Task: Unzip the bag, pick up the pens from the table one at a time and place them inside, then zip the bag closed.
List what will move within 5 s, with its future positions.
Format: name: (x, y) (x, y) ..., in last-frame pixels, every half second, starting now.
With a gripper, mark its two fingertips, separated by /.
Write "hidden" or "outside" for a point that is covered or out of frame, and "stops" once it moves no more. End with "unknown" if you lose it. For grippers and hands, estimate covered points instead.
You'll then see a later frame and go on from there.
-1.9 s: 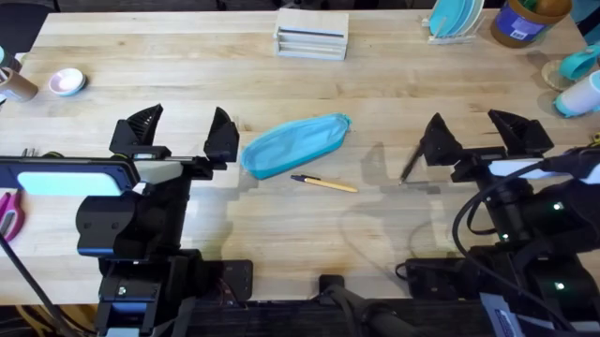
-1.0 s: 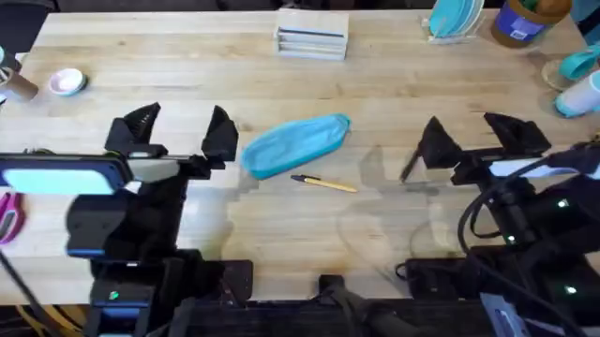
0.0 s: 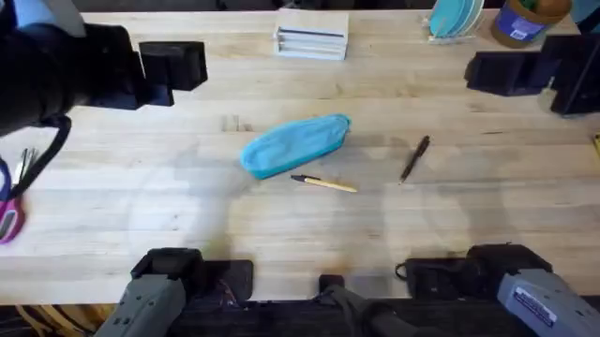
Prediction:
robot's left gripper: (110, 46)/(186, 52) (152, 86)/(214, 116) (162, 93)/(215, 135) (199, 121)/(238, 159) (225, 142)/(256, 171) (239, 130)/(265, 158) (245, 133)/(270, 159) (243, 134)/(267, 161) (243, 135)/(267, 160) (253, 142)/(262, 152) (257, 146)/(257, 146)

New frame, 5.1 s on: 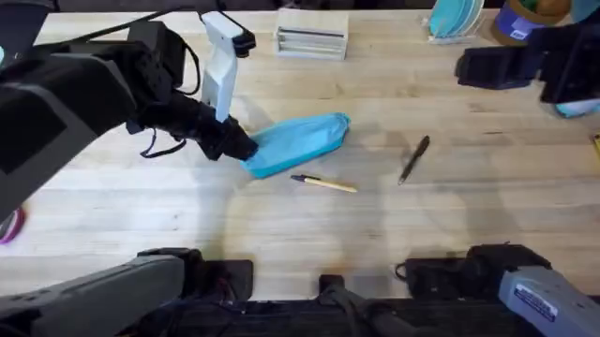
robot's right gripper: (462, 64)/(519, 60) (408, 83)/(444, 60) (392, 83)/(420, 54) (379, 95)/(388, 51) (369, 113)/(372, 75) (356, 124)/(356, 87) (354, 123)/(353, 87) (354, 124)/(354, 88) (347, 128)/(345, 92) stops

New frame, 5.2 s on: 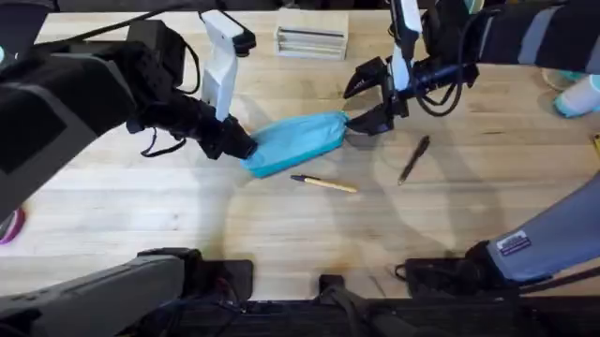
robot's right gripper: (345, 123)/(344, 98) (345, 121)/(343, 102) (344, 112)/(344, 112) (348, 101)/(348, 101) (341, 96)/(341, 96) (308, 102)/(307, 101) (320, 123)/(313, 78) (348, 89)/(353, 50) (346, 111)/(348, 82) (343, 124)/(340, 90) (343, 122)/(339, 88)

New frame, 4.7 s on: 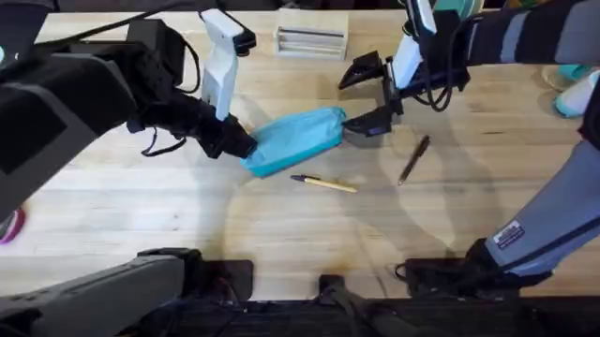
turquoise zippered pouch: (292, 140) (292, 140) (292, 139) (292, 138) (292, 137) (292, 136) (291, 136) (287, 134) stops
robot's right gripper: (343, 123)/(340, 88) (343, 122)/(340, 89) (342, 117)/(341, 104) (341, 110)/(341, 110) (348, 95)/(348, 95) (341, 95)/(341, 95) (306, 99)/(306, 99) (263, 106)/(262, 106) (235, 125)/(235, 125) (252, 111)/(247, 94) (287, 101)/(281, 59)

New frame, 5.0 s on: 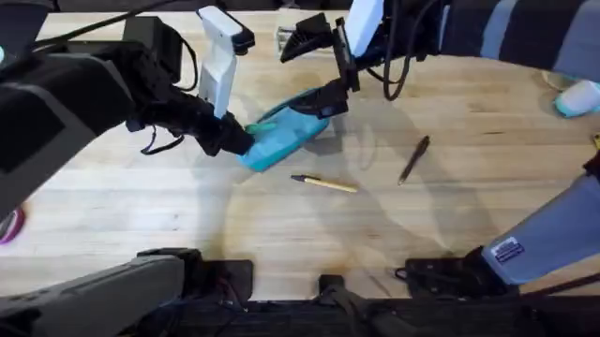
robot's left gripper: (254, 140)/(254, 140) (245, 128)/(264, 150) (239, 131)/(264, 158) (187, 124)/(227, 154) (179, 125)/(221, 156) stops
robot's right gripper: (287, 101)/(281, 59) (291, 83)/(300, 50) (299, 79)/(310, 42) (287, 96)/(283, 46) (290, 100)/(285, 50) (286, 80)/(286, 80) (284, 88)/(284, 88) (286, 105)/(286, 105) (289, 117)/(288, 117) (288, 119)/(288, 118) (292, 137)/(284, 101)

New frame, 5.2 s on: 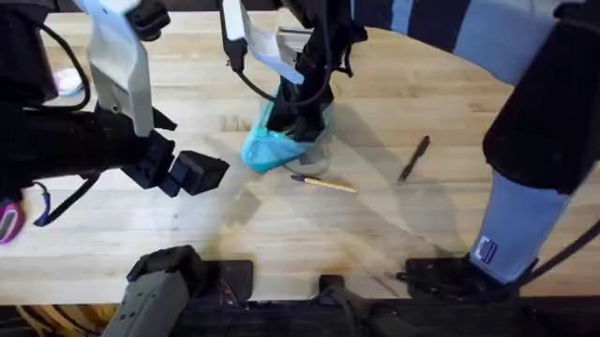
black pen: (414, 160) (414, 160) (414, 160) (414, 160) (414, 160) (414, 160) (411, 147) (403, 116) (395, 84) hidden hidden
robot's right gripper: (292, 137)/(284, 101) (293, 135)/(289, 99) (320, 90)/(328, 39) (422, 64)/(463, 20) (431, 108)/(479, 115) (419, 144)/(461, 163) (403, 148)/(441, 165) (422, 154)/(423, 154) (412, 68)/(412, 69) (338, 57)/(338, 57) (302, 61)/(302, 61)

